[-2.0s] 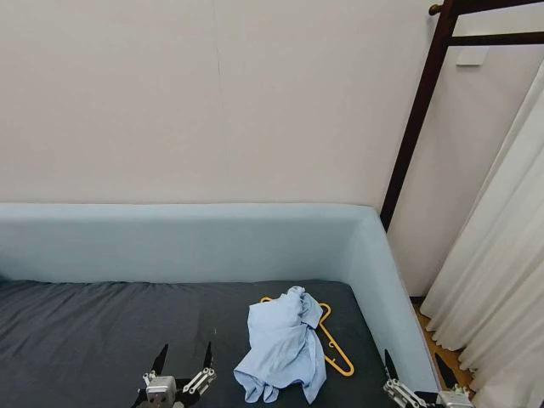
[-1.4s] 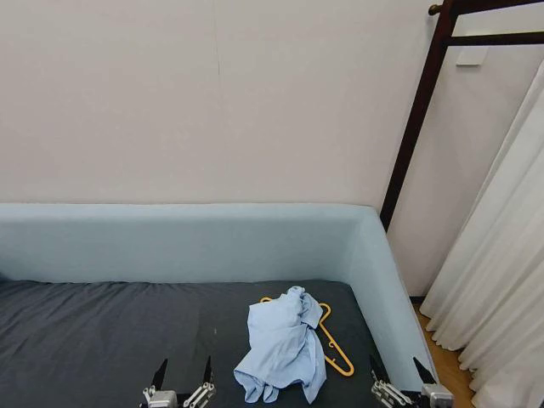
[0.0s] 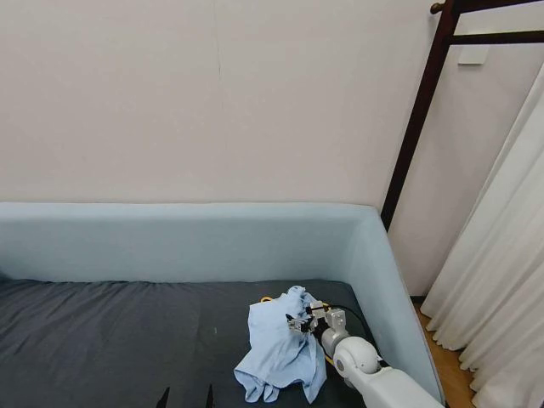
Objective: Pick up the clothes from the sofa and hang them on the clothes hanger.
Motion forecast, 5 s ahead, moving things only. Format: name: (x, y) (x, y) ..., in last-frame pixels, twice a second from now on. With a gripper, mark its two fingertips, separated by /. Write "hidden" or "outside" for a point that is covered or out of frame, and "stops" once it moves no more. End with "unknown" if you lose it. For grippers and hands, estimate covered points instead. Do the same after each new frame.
light blue shirt: (283, 346) (283, 346) (284, 346) (295, 312) (301, 231) (311, 240) (297, 325) (295, 347) stops
robot's left gripper: (170, 392)/(209, 388) (169, 392)/(209, 387) (165, 390)/(204, 383) (168, 384)/(207, 378) (173, 376)/(211, 371) (175, 375)/(213, 370) (163, 388)/(201, 381) (164, 400)/(203, 391) (185, 400)/(221, 393) (248, 395)/(276, 383) (236, 381)/(262, 367)
robot's right gripper: (311, 311)/(289, 315) (301, 315)/(292, 317) (298, 316)/(298, 316) (307, 235)/(307, 235) (330, 112)/(330, 112) (336, 99)/(336, 99) (286, 261)/(286, 261) (287, 283)/(287, 283) (311, 274)/(300, 278) (330, 276)/(304, 284) (336, 285)/(309, 292)

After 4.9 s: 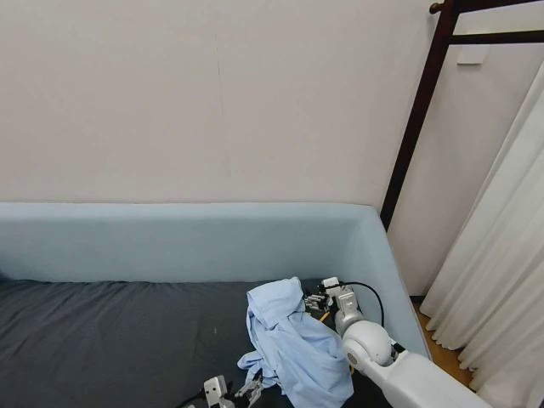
light blue shirt: (295, 345) (295, 345) (295, 345) (295, 345) (297, 343) (287, 326) (277, 308) (277, 291) (263, 306) (238, 354) (237, 355)
robot's left gripper: (233, 386)/(261, 373) (259, 386)/(281, 367) (274, 375)/(291, 359) (287, 369)/(293, 363) (272, 352)/(272, 352) (223, 281)/(224, 281) (228, 196)/(228, 196) (281, 152)/(281, 152) (243, 188)/(243, 188) (191, 319)/(191, 319) (195, 316)/(195, 316)
robot's right gripper: (335, 283)/(308, 290) (342, 289)/(314, 296) (348, 289)/(320, 295) (349, 291)/(322, 297) (352, 293)/(324, 297) (357, 289)/(328, 292) (362, 278)/(332, 278) (383, 269)/(351, 266) (388, 268)/(357, 264) (362, 290)/(332, 291) (318, 288)/(292, 301)

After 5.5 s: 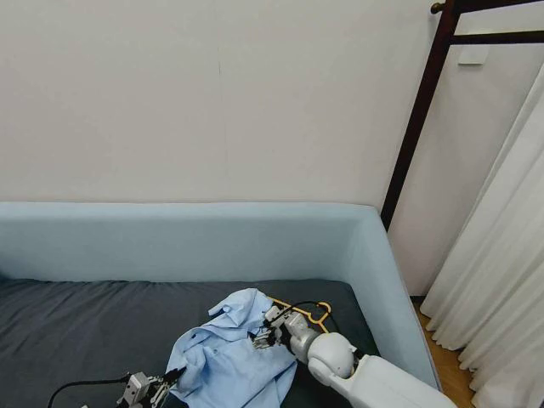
light blue shirt: (236, 356) (236, 356) (236, 356) (236, 356) (236, 356) (237, 355) (235, 341) (235, 347) (236, 353) (241, 356) (244, 356)
robot's left gripper: (183, 369)/(183, 369) (184, 363)/(184, 363) (179, 370)/(179, 370) (180, 368)/(180, 368) (183, 370)/(183, 370) (184, 358)/(184, 358) (181, 335)/(181, 335) (165, 281)/(165, 281) (181, 315)/(181, 315) (188, 332)/(188, 332) (189, 336)/(190, 336)
robot's right gripper: (270, 312)/(248, 332) (260, 319)/(235, 330) (252, 329)/(227, 338) (255, 332)/(232, 338) (246, 334)/(234, 338) (237, 333)/(237, 333) (247, 292)/(247, 292) (265, 276)/(264, 276) (261, 351)/(261, 351) (268, 371)/(255, 375) (261, 374)/(258, 374)

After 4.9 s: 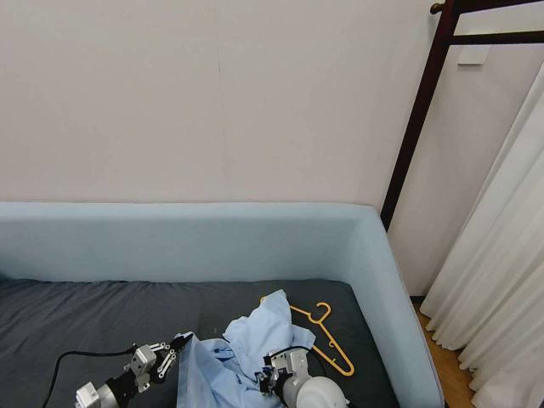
light blue shirt: (244, 360) (243, 343) (249, 295) (260, 225) (260, 247) (253, 308) (250, 340) (252, 345) (253, 349) stops
robot's left gripper: (189, 336)/(189, 336) (188, 323)/(188, 323) (194, 237)/(194, 237) (187, 147)/(187, 147) (171, 136)/(171, 136) (191, 220)/(191, 220) (189, 277)/(189, 277) (195, 274)/(196, 274) (201, 278)/(201, 278) stops
robot's right gripper: (262, 373)/(257, 374) (262, 344)/(262, 344) (289, 242)/(289, 242) (321, 155)/(321, 155) (331, 153)/(330, 153) (312, 238)/(312, 238) (287, 301)/(286, 301) (297, 297)/(287, 299) (353, 327)/(330, 335) (350, 339)/(326, 348) (352, 346)/(333, 353)

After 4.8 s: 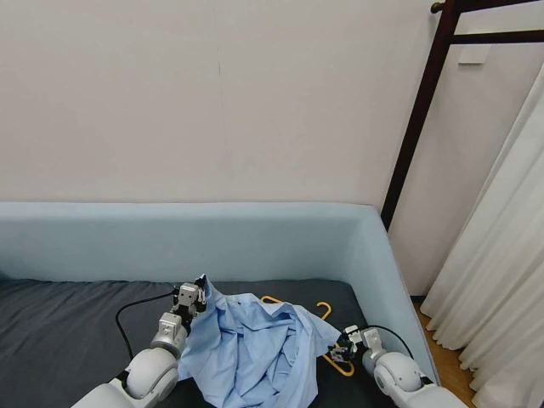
light blue shirt: (253, 349) (253, 349) (253, 349) (253, 347) (253, 346) (251, 343) (252, 344) (252, 344) (251, 342) (249, 337) (249, 333)
orange plastic hanger: (309, 330) (310, 331) (316, 326) (329, 293) (325, 271) (297, 306) (277, 303) (263, 305) (252, 301) (254, 286) (264, 274)
robot's left gripper: (203, 278)/(203, 278) (204, 279)/(204, 279) (204, 277)/(204, 277) (204, 276)/(204, 276) (207, 264)/(207, 264) (209, 255)/(209, 255) (218, 267)/(218, 267) (225, 268)/(225, 268) (234, 273)/(234, 273) (251, 285)/(251, 286) (252, 300)/(252, 300)
robot's right gripper: (351, 341)/(331, 347) (348, 352)/(337, 357) (342, 359)/(341, 359) (368, 312)/(366, 313) (373, 295)/(372, 296) (349, 329)/(348, 330) (329, 326)/(328, 327) (307, 323)/(306, 324) (302, 315)/(302, 317) (298, 295)/(298, 296) (313, 283)/(312, 285)

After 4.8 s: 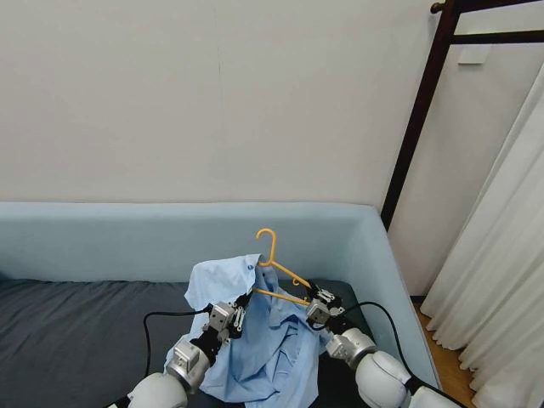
light blue shirt: (248, 333) (250, 333) (245, 330) (246, 329) (242, 326) (237, 325) (236, 328) (235, 329) (235, 328) (238, 320) (237, 315)
orange plastic hanger: (262, 275) (266, 274) (260, 269) (263, 267) (258, 263) (253, 262) (254, 266) (255, 264) (257, 257) (269, 229) (273, 224)
robot's left gripper: (250, 294)/(250, 294) (255, 316)/(255, 316) (251, 335)/(260, 342) (228, 278)/(253, 299) (215, 229)/(223, 253) (218, 231)/(224, 253) (226, 260)/(228, 277) (224, 268)/(225, 272) (228, 265)/(228, 267) (241, 240)/(242, 242) (245, 237)/(245, 239)
robot's right gripper: (309, 285)/(308, 286) (313, 284)/(312, 285) (309, 278)/(308, 279) (319, 277)/(318, 278) (308, 270)/(307, 271) (311, 269)/(310, 270) (312, 272)/(311, 273) (310, 273)/(309, 274) (311, 273)/(309, 275) (337, 286)/(320, 298) (296, 344)/(269, 371)

